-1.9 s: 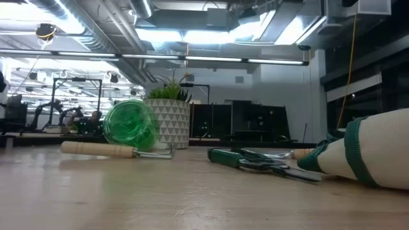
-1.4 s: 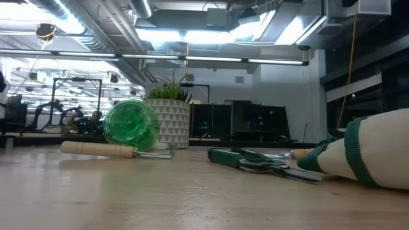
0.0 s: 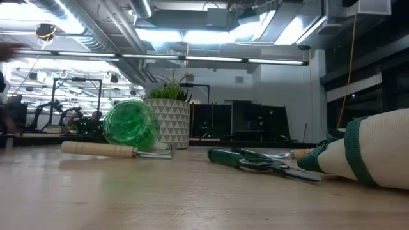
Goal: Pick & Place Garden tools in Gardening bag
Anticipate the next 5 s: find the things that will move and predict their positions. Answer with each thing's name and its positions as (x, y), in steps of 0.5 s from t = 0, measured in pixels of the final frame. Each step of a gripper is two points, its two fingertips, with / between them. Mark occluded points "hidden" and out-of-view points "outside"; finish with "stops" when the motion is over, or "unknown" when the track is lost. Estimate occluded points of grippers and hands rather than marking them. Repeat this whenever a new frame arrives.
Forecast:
robot's right gripper: outside outside outside outside outside (366, 0)/(365, 1) (371, 37)/(371, 38) (402, 69)/(401, 70) (400, 97)/(399, 97) (360, 107)/(356, 110) (339, 105)/(329, 110)

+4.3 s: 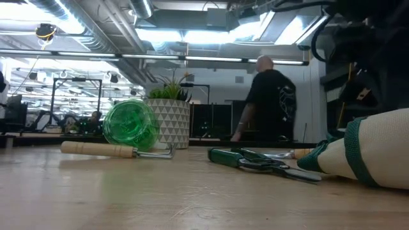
beige and green gardening bag: (374, 149) (374, 149) (374, 149) (374, 149) (371, 148) (338, 124) (318, 115) (298, 106) (299, 106) (303, 103) (310, 98)
robot's left gripper: outside outside outside outside outside outside outside outside outside outside (190, 9)/(190, 8)
robot's right gripper: (390, 107)/(388, 109) (348, 102)/(340, 108) (336, 119)/(326, 121) (332, 136)/(324, 135) (323, 126)/(323, 126) (293, 42)/(293, 42) (282, 23)/(282, 23) (275, 28)/(275, 28) (275, 28)/(275, 28) (275, 38)/(275, 38) (276, 40)/(276, 40)

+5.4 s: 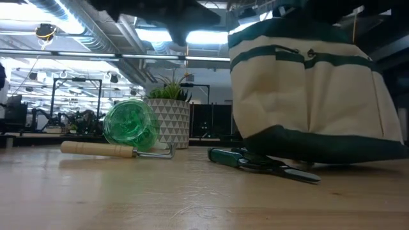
beige and green gardening bag: (314, 93) (311, 91) (326, 91) (333, 94) (334, 95) (334, 95) (335, 94) (337, 93) (336, 91) (327, 90) (324, 90)
robot's left gripper: (221, 21)/(221, 21) (248, 15)/(246, 12) (257, 23)/(254, 15) (258, 11)/(255, 0) outside (263, 2)/outside (263, 2)/outside (264, 7)/outside outside (288, 16)/(294, 0) (284, 24)/(291, 3)
robot's right gripper: (278, 21)/(278, 21) (279, 7)/(278, 8) outside outside outside outside (393, 28)/(374, 46) (389, 63)/(374, 74) (374, 68)/(374, 69) (364, 63)/(363, 63) (361, 64)/(361, 64)

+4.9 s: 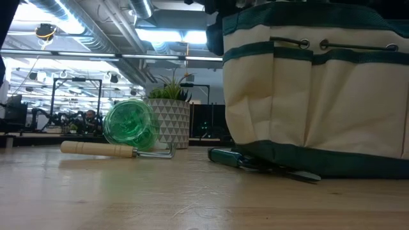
beige and green gardening bag: (325, 90) (323, 89) (321, 88) (320, 82) (321, 74) (292, 53) (266, 64) (241, 85) (217, 101) (204, 111) (201, 111)
robot's left gripper: (283, 23)/(290, 2) (307, 10)/outside outside outside outside outside (179, 23)/(179, 22) (197, 39)/(196, 38) (210, 27)/(208, 25) (213, 58)/(213, 58) (194, 79)/(195, 81)
robot's right gripper: (361, 64)/(361, 64) (352, 64)/(352, 64) (342, 65)/(341, 65) (338, 59)/(338, 59) (334, 51)/(334, 51) (288, 22)/(288, 22) (265, 24)/(265, 24) (246, 56)/(246, 56) (227, 70)/(227, 70) (217, 76)/(217, 76) (216, 74)/(217, 76)

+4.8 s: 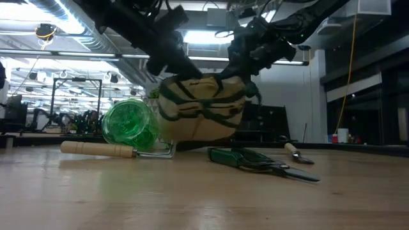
beige and green gardening bag: (201, 112) (201, 109) (206, 116) stops
robot's left gripper: (201, 76)/(201, 77) (191, 82)/(191, 83) (192, 82)/(192, 83) (189, 59)/(189, 59) (159, 7)/(159, 6) (148, 13)/(148, 12) (143, 2)/(143, 1) (144, 17)/(144, 16) (139, 55)/(138, 54) (130, 82)/(127, 77) (93, 108)/(85, 98)
robot's right gripper: (217, 75)/(217, 76) (216, 67)/(216, 73) (218, 65)/(220, 78) (241, 57)/(240, 69) (264, 56)/(262, 70) (287, 64)/(281, 81) (306, 85)/(296, 100) (325, 99)/(310, 114) (313, 123)/(301, 131) (311, 122)/(300, 130) (307, 124)/(297, 130)

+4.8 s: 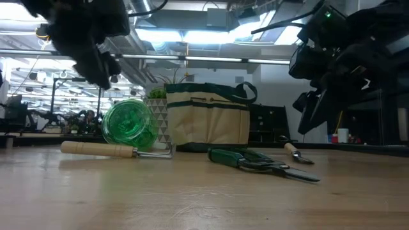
wooden-handled hand rake: (117, 151) (117, 151) (117, 151) (118, 149) (118, 138) (140, 71) (158, 33) (170, 21) (180, 13) (190, 5) (195, 1)
robot's left gripper: (107, 88)/(99, 77) (89, 127)/(83, 122) (82, 152)/(77, 153) (80, 154)/(77, 155) (80, 143)/(75, 143) (113, 82)/(110, 80) (134, 54)/(131, 51) (151, 47)/(150, 44) (163, 40)/(162, 38) (174, 31)/(173, 30) (196, 11)/(197, 9)
robot's right gripper: (311, 122)/(300, 130) (308, 124)/(298, 130) (308, 125)/(298, 131) (310, 124)/(299, 130) (310, 123)/(299, 130) (310, 117)/(299, 125) (322, 49)/(306, 63) (327, 27)/(311, 38) (320, 43)/(306, 49) stops

